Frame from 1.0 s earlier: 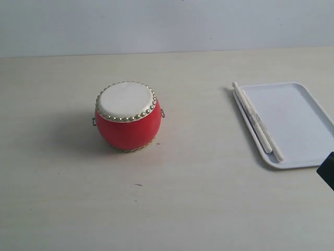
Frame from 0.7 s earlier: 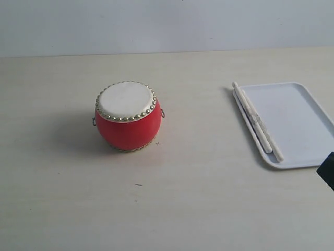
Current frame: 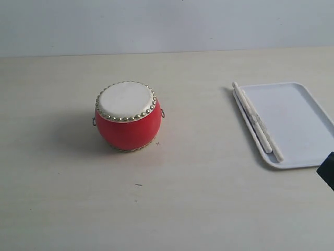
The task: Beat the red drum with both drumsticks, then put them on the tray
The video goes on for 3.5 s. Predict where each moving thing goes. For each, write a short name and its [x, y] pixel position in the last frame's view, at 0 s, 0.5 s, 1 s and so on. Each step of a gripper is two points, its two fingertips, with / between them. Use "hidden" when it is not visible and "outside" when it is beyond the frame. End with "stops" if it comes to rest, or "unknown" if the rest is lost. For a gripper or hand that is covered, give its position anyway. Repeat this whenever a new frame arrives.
robot's right gripper: [323, 165]/[324, 165] outside outside outside outside stops

